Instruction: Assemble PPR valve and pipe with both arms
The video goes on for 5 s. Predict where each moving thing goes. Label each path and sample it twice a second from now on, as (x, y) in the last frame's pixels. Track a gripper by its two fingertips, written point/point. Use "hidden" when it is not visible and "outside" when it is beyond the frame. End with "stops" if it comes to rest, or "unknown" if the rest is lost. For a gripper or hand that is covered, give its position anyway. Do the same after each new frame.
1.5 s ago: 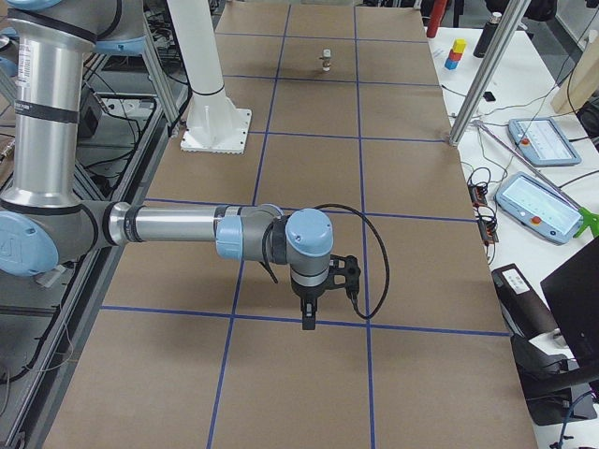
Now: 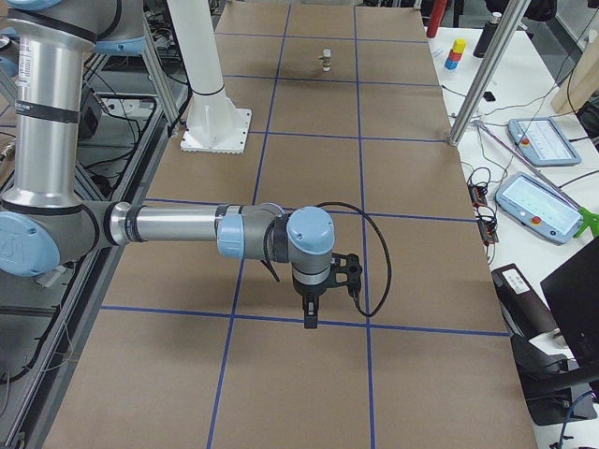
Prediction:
robot's left gripper: outside outside/(330, 4) (334, 17)/(326, 22) (328, 31)/(321, 38) (319, 47)/(314, 56) (321, 55)/(317, 65) (322, 57)/(316, 67) stops

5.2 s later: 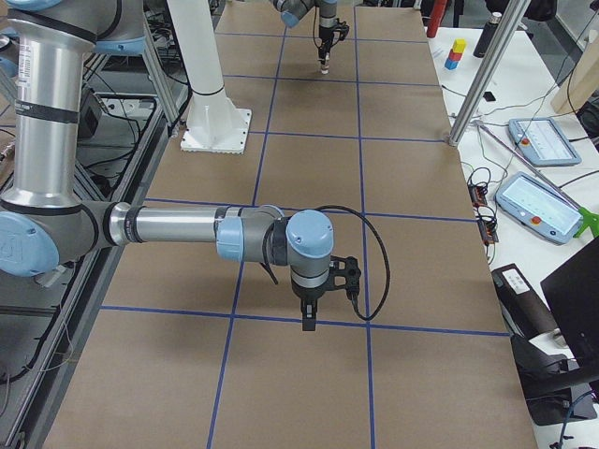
white PPR valve: (324, 64) (322, 71) (321, 78) (322, 90) (325, 107) (326, 115) (327, 124) stops
robot's left gripper: (324, 60)/(319, 67) (321, 60)/(318, 64) (322, 66)/(319, 71) (319, 87)/(317, 93) (324, 105)/(323, 112) (326, 123)/(326, 130) (325, 124)/(325, 131) (325, 115)/(325, 127) (321, 87)/(320, 98) (323, 53)/(318, 63) (327, 39)/(319, 49)
robot's right gripper: (309, 290)/(309, 324) (309, 290)/(310, 324) (309, 290)/(309, 324) (309, 289)/(309, 323) (309, 289)/(309, 324) (308, 290)/(308, 324) (308, 290)/(308, 325) (309, 290)/(309, 324) (315, 276)/(313, 309) (324, 254)/(320, 284) (320, 224)/(316, 250)

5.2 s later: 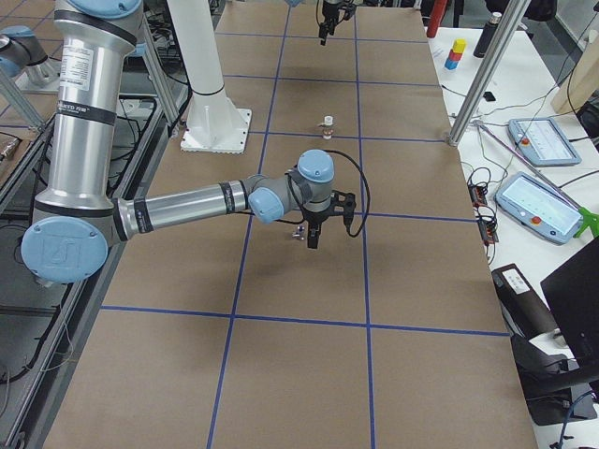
small metal pipe fitting: (299, 233) (299, 233) (299, 233) (299, 232) (300, 229) (301, 225) (310, 195) (321, 155) (327, 130) (329, 119) (330, 109)
robot's left gripper: (327, 39)/(319, 48) (327, 39)/(319, 48) (327, 39)/(319, 48) (327, 39)/(319, 48) (327, 39)/(319, 48) (327, 39)/(319, 48) (333, 28)/(325, 37) (341, 8)/(332, 16) outside/(340, 1) stops
robot's right gripper: (315, 218)/(313, 243) (305, 217)/(305, 240) (301, 217)/(302, 237) (299, 221)/(300, 240) (299, 225)/(299, 238) (301, 223)/(301, 229) (317, 196)/(316, 201) (329, 148)/(327, 153) (327, 117)/(324, 122) (331, 106)/(328, 110) (333, 104)/(330, 108)

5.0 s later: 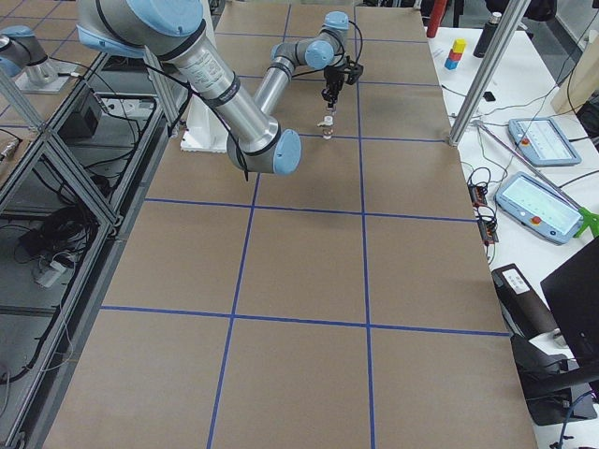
robot's left gripper: outside/(340, 1) outside/(340, 2) outside/(340, 2) outside/(340, 2) outside/(340, 2) outside/(340, 2) outside/(340, 2) outside/(340, 3) outside outside outside
robot's right gripper: (333, 104)/(330, 108) (329, 108)/(326, 111) (329, 109)/(326, 112) (329, 110)/(326, 114) (329, 112)/(326, 115) (330, 111)/(325, 117) (331, 107)/(324, 116) (342, 101)/(332, 115) (357, 122)/(351, 140) (368, 170)/(370, 191) (363, 233)/(372, 258)

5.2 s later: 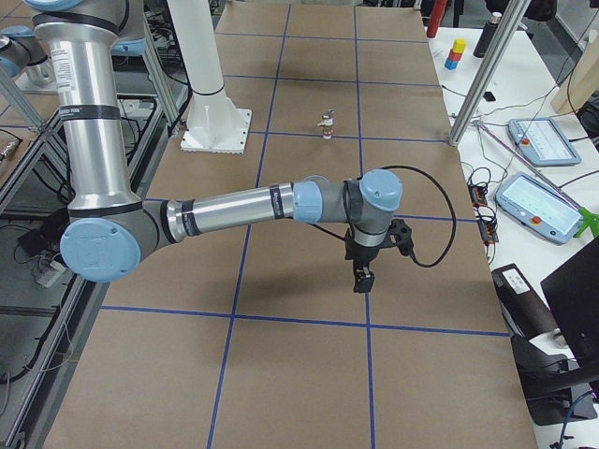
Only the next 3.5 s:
robot's right gripper: (350, 259)/(358, 288) (320, 295)/(323, 329) (312, 304)/(312, 340) (313, 302)/(313, 337) (313, 300)/(313, 335) stops

